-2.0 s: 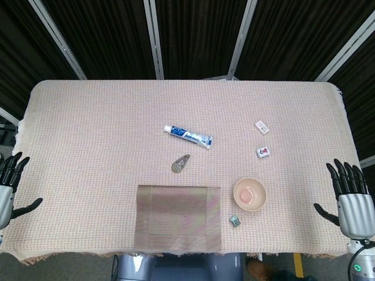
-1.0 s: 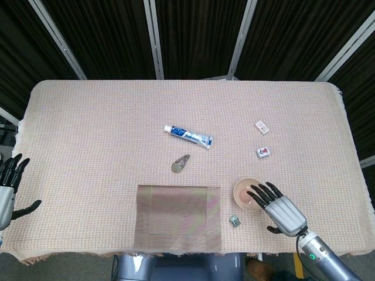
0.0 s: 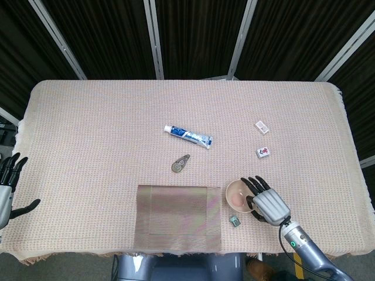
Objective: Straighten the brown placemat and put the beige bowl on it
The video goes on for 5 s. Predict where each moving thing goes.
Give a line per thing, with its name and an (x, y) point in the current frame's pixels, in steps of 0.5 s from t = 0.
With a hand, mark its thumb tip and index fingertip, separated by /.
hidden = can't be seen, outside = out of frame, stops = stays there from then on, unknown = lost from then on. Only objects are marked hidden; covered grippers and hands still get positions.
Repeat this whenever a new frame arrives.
beige bowl: (242, 196) (258, 171) (287, 148) (295, 149) stops
left robot hand: (40, 200)/(27, 158) (39, 200)/(26, 158) (40, 200)/(27, 158) (40, 200)/(28, 157) (48, 203)/(37, 160) (86, 224)/(95, 188) (110, 242)/(124, 221) (123, 250)/(137, 238) (131, 250)/(146, 239) (135, 250)/(149, 238) (137, 250)/(151, 239)
right robot hand: (252, 211)/(251, 207) (261, 190)/(261, 185) (286, 165)/(287, 160) (292, 167)/(292, 148) (294, 177)/(297, 140) (304, 197)/(311, 156) (307, 205)/(314, 163) (308, 207)/(315, 164) (308, 206)/(317, 164) stops

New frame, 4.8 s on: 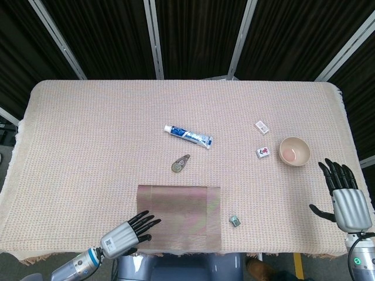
brown placemat: (178, 218) (179, 218) (179, 217) (179, 215) (179, 214) (180, 214) (178, 211) (175, 189) (170, 185) stops
left robot hand: (137, 250)/(151, 238) (139, 249)/(151, 239) (141, 245)/(151, 238) (139, 241)/(146, 235) (141, 237)/(144, 235) (145, 232)/(147, 231) (147, 185)/(151, 180) (129, 149)/(133, 144) (113, 150)/(112, 123) (82, 165)/(74, 127) (56, 181)/(43, 138)
right robot hand: (310, 205)/(319, 163) (310, 205)/(319, 163) (311, 205)/(320, 163) (311, 205)/(320, 163) (311, 205)/(321, 163) (311, 205)/(321, 162) (312, 205)/(323, 163) (315, 205)/(324, 162) (310, 207)/(317, 165) (281, 217)/(271, 178) (247, 228)/(221, 197)

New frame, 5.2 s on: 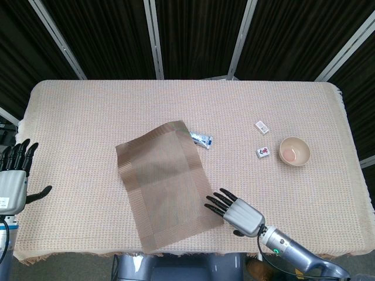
brown placemat: (169, 186) (169, 186) (169, 186) (168, 185) (168, 185) (169, 187) (185, 194) (201, 187) (204, 175) (206, 172) (206, 172)
left robot hand: (51, 187)/(37, 144) (52, 187)/(40, 144) (53, 187)/(41, 143) (54, 187)/(42, 144) (56, 189)/(45, 146) (57, 190)/(46, 147) (58, 191)/(49, 147) (60, 190)/(52, 147) (59, 191)/(50, 147) (60, 191)/(52, 149) (77, 197)/(78, 156)
right robot hand: (234, 232)/(205, 205) (223, 230)/(194, 206) (218, 228)/(190, 206) (210, 225)/(186, 205) (207, 225)/(195, 214) (208, 227)/(200, 220) (236, 220)/(231, 215) (250, 190)/(247, 186) (249, 163)/(245, 160) (258, 157)/(241, 129) (297, 181)/(301, 142)

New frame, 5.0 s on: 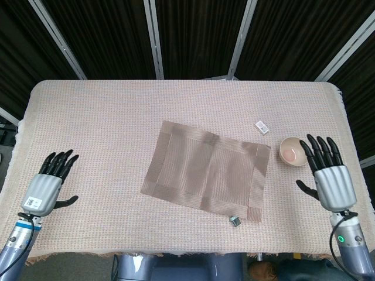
brown placemat: (206, 172) (206, 172) (206, 172) (206, 172) (206, 172) (206, 172) (206, 172) (207, 172) (207, 172) (203, 179) (192, 189)
left robot hand: (77, 197)/(78, 156) (113, 199)/(128, 167) (135, 196)/(149, 173) (144, 194)/(157, 176) (141, 195)/(154, 176) (143, 193)/(155, 177) (146, 192)/(156, 178) (148, 191)/(156, 181) (153, 189)/(155, 187) (148, 199)/(151, 197) (136, 213)/(138, 212)
right robot hand: (297, 181)/(301, 142) (307, 204)/(321, 161) (309, 200)/(323, 158) (311, 200)/(326, 157) (312, 199)/(328, 156) (312, 199)/(328, 156) (311, 200)/(328, 157) (311, 200)/(329, 156) (313, 199)/(331, 156) (312, 200)/(330, 157) (311, 202)/(329, 158)

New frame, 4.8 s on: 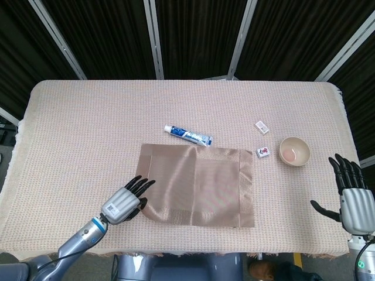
beige bowl: (295, 152) (295, 152) (295, 152) (295, 152) (295, 152) (295, 152) (295, 152) (294, 152) (292, 149) (261, 152) (206, 173)
brown placemat: (195, 186) (187, 192) (179, 197) (176, 198) stops
left robot hand: (139, 210)/(142, 208) (131, 219)/(133, 218) (123, 227)/(125, 226) (120, 230)/(123, 227) (112, 234)/(126, 203) (75, 198)/(72, 156) (64, 186)/(55, 144) (63, 185)/(53, 143) (64, 185)/(55, 142) (64, 186)/(55, 144) (62, 186)/(51, 143)
right robot hand: (311, 201)/(329, 158) (310, 202)/(328, 159) (310, 203)/(328, 160) (310, 203)/(328, 160) (309, 204)/(325, 161) (300, 202)/(307, 160) (294, 189)/(295, 156) (290, 175)/(289, 156) (288, 165)/(289, 161) (262, 170)/(261, 165) (212, 185)/(209, 181)

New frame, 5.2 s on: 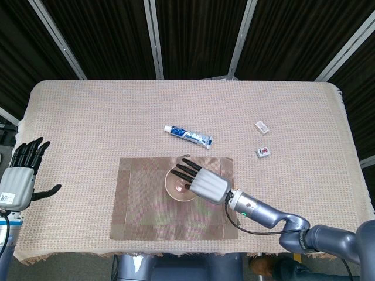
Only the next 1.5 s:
beige bowl: (182, 184) (171, 196) (176, 196) (176, 196)
right robot hand: (190, 191)/(186, 187) (178, 202)/(171, 196) (185, 204)/(167, 186) (202, 192)/(185, 172)

